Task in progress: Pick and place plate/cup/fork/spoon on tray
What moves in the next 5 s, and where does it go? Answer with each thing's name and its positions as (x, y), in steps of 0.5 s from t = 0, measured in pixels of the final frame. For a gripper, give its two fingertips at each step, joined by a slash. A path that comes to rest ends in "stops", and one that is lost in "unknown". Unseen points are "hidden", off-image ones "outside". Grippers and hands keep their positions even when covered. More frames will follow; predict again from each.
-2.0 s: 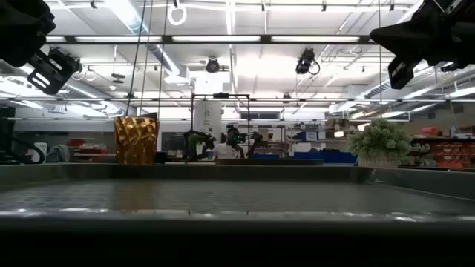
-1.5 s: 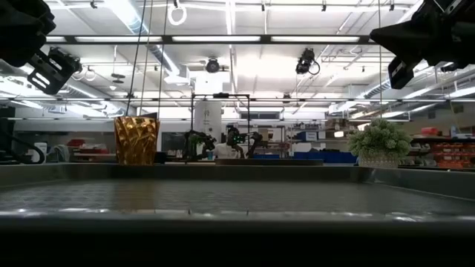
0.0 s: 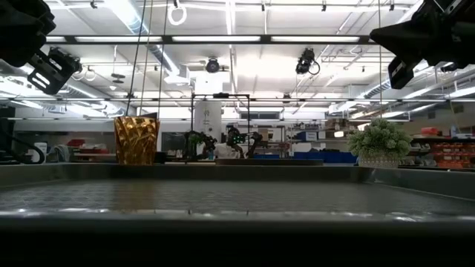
amber faceted cup: (137, 142) (137, 142) (137, 142) (137, 142) (137, 142) (137, 142) (137, 142) (137, 142) (136, 143) (142, 141) (160, 134)
left gripper: (53, 27)/(52, 16) (54, 27)/(53, 16) (94, 39)/(94, 34) (112, 52)/(111, 48) (130, 66)/(128, 63) (144, 78)/(144, 75) (152, 88)/(156, 85) (155, 101)/(163, 98) (149, 121)/(154, 119) (153, 126)/(157, 123) (165, 116)/(168, 113)

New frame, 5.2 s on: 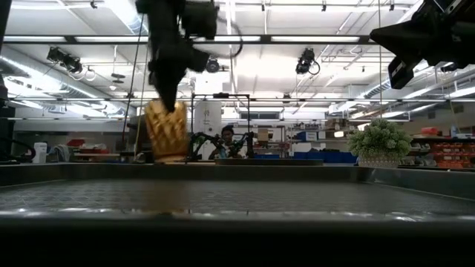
amber faceted cup: (167, 131) (233, 104) (275, 117) (289, 132) (296, 133) (299, 133) (336, 132) (354, 132) (363, 132) stops
left gripper: (170, 112)/(173, 109) (231, 80)/(234, 75) (261, 92)/(267, 88) (264, 93)/(275, 87) (249, 81)/(264, 73) (249, 99)/(257, 95) (290, 105)/(297, 100) (276, 112)/(283, 108) (245, 125)/(251, 122) (211, 148)/(218, 143) (209, 150)/(220, 144)

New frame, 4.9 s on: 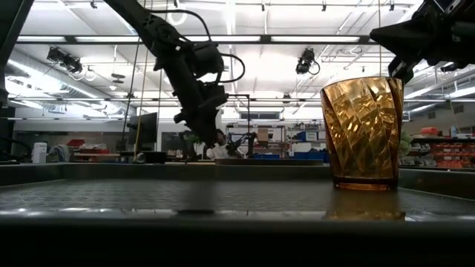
dark round plate: (269, 164) (266, 162) (262, 163) (254, 162) (231, 152) (199, 136) (192, 137) (233, 155) (266, 171) stops
left gripper: (210, 148)/(221, 141) (207, 160)/(217, 154) (207, 164)/(216, 159) (209, 162)/(216, 157) (210, 150)/(215, 145) (209, 131)/(212, 127) (220, 125)/(223, 121) (237, 133)/(241, 129) (252, 139)/(256, 135) (267, 121)/(271, 116) (295, 62)/(299, 57)

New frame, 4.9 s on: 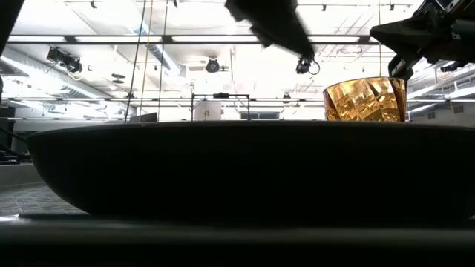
left gripper: (308, 60)/(312, 55) (243, 69)/(248, 64) (178, 77)/(183, 73) (127, 82)/(132, 78) (133, 73)/(137, 69) (143, 63)/(146, 59) (139, 61)/(142, 56) (134, 65)/(137, 59) (134, 65)/(137, 59) (133, 65)/(136, 60) (131, 67)/(135, 63)
right gripper: (370, 30)/(370, 34) (369, 24)/(370, 28) (368, 18)/(369, 22) (373, 28)/(375, 31) (401, 102)/(410, 102) (416, 146)/(429, 146) (419, 170)/(433, 170) (417, 170)/(430, 170) (405, 166)/(417, 166) (386, 155)/(400, 155) (383, 159)/(395, 160)

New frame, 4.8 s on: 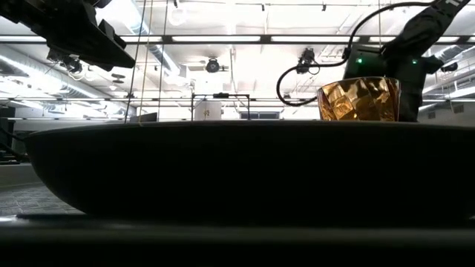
fork with orange-brown handle: hidden hidden hidden hidden (346, 46) (268, 16) (202, 27) (181, 26) (172, 23) (172, 28) (156, 36)
left gripper: (131, 67)/(135, 63) (131, 67)/(135, 63) (131, 67)/(135, 63) (143, 60)/(146, 56) (156, 53)/(153, 40) (166, 31)/(157, 7) (180, 32)/(175, 8) (183, 31)/(180, 12) (183, 28)/(181, 16) (183, 27)/(182, 20) (165, 38)/(164, 32)
right gripper: (383, 155)/(397, 156) (382, 165)/(391, 166) (383, 167)/(388, 168) (372, 124)/(376, 125) (330, 58)/(335, 60) (256, 9)/(260, 12) (211, 0)/(214, 4) (202, 0)/(205, 3) (201, 0)/(204, 1) (202, 0)/(206, 1) (213, 0)/(220, 0)

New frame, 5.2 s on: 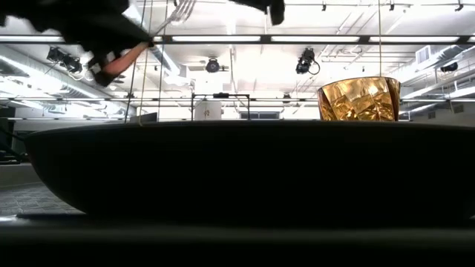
dark round plate: (264, 172) (264, 172) (269, 172) (282, 171) (329, 171) (331, 171) (329, 171) (324, 171) stops
fork with orange-brown handle: (145, 41) (94, 84) (96, 111) (105, 139) (135, 126) (89, 141) (61, 181) (59, 199) stops
left gripper: (153, 46)/(152, 40) (102, 88)/(103, 82) (107, 113)/(110, 107) (117, 138)/(120, 132) (152, 127)/(155, 121) (115, 144)/(122, 136) (77, 179)/(91, 171) (57, 185)/(76, 170) (98, 117)/(108, 94) (178, 31)/(174, 11) (188, 30)/(183, 14)
right gripper: (221, 0)/(229, 0) outside (263, 7)/(265, 14) outside outside outside outside outside outside (354, 70)/(358, 72) (401, 111)/(406, 111)

